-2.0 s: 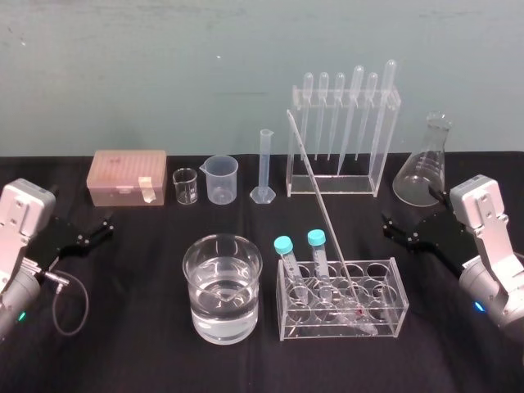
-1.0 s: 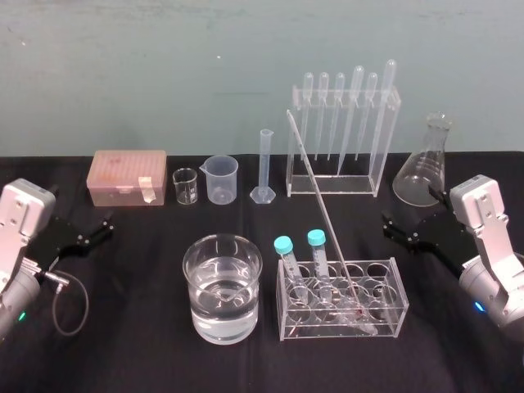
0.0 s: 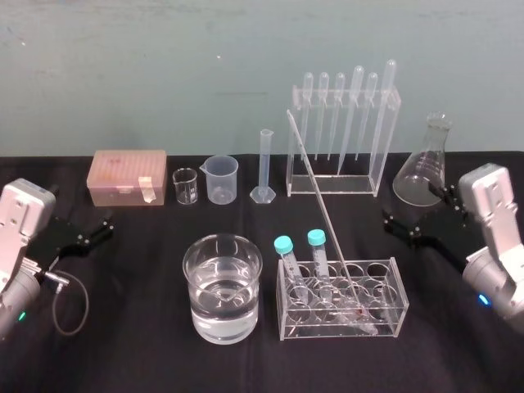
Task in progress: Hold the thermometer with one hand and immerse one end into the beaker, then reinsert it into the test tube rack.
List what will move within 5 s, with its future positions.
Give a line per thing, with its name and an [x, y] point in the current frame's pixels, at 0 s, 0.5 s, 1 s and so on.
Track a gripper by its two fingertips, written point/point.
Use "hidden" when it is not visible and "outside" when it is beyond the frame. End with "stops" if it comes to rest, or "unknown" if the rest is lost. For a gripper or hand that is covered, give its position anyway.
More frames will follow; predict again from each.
glass thermometer: [325, 213] [325, 213] [325, 213] [325, 213] [325, 213] [325, 213] [325, 213] [326, 213] [331, 193] [345, 179] [353, 156]
robot's right gripper: [377, 206]/[420, 183] [346, 158]/[381, 145] [286, 171]/[316, 150] [262, 173]/[292, 150] [268, 174]/[299, 150] [268, 174]/[297, 152] [275, 168]/[290, 156] [285, 163]/[288, 161] [294, 145]/[297, 143] [318, 134]/[320, 131] [330, 113]/[332, 110]

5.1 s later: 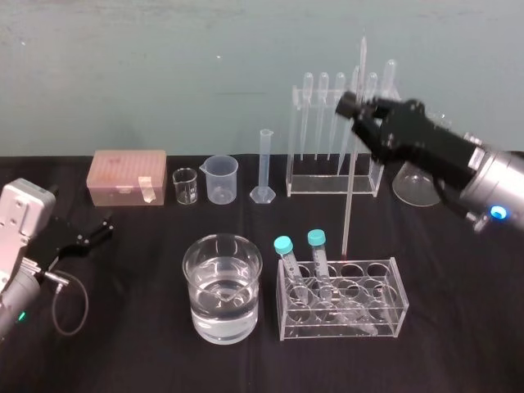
glass thermometer: [354, 150] [347, 69] [241, 105] [211, 161] [221, 203] [223, 213] [222, 214] [220, 216] [217, 217] stops
robot's right gripper: [332, 96]/[334, 93] [321, 0]/outside [201, 33]/[203, 30] [168, 115]/[170, 112] [184, 164]/[185, 161] [188, 167]/[189, 163] [188, 172]/[188, 168] [186, 169]/[187, 166] [182, 174]/[183, 170] stops

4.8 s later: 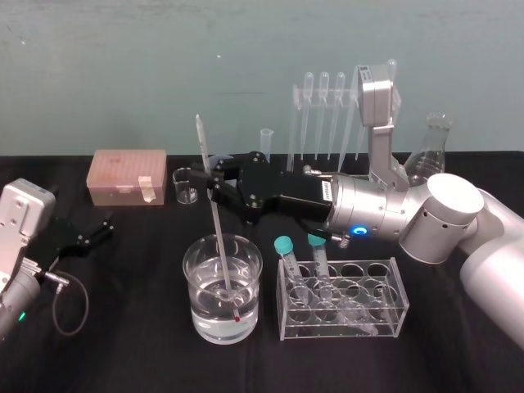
glass thermometer: [216, 219] [215, 219] [215, 220] [216, 222] [215, 224] [215, 226] [216, 191] [240, 147] [312, 88] [358, 116] [359, 156]
robot's right gripper: [181, 176]/[182, 173] [179, 178]/[180, 174] [179, 179]/[180, 176] [180, 181]/[181, 178] [179, 183]/[180, 180] [178, 186]/[179, 183] [179, 183]/[180, 179] [187, 56]/[188, 52] outside [346, 67]/[347, 64] [337, 110]/[339, 107]

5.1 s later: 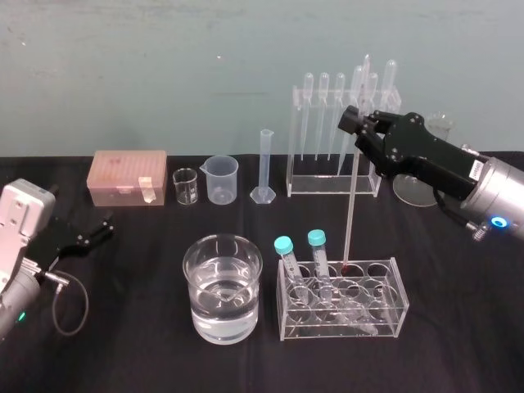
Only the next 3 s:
glass thermometer: [355, 165] [346, 189] [343, 204] [343, 212] [335, 215] [325, 217] [325, 217]
robot's right gripper: [334, 115]/[336, 113] [322, 145]/[324, 142] [316, 160]/[318, 158] [313, 162]/[315, 160] [309, 165]/[315, 157] [300, 171]/[320, 149] [373, 162]/[415, 148]

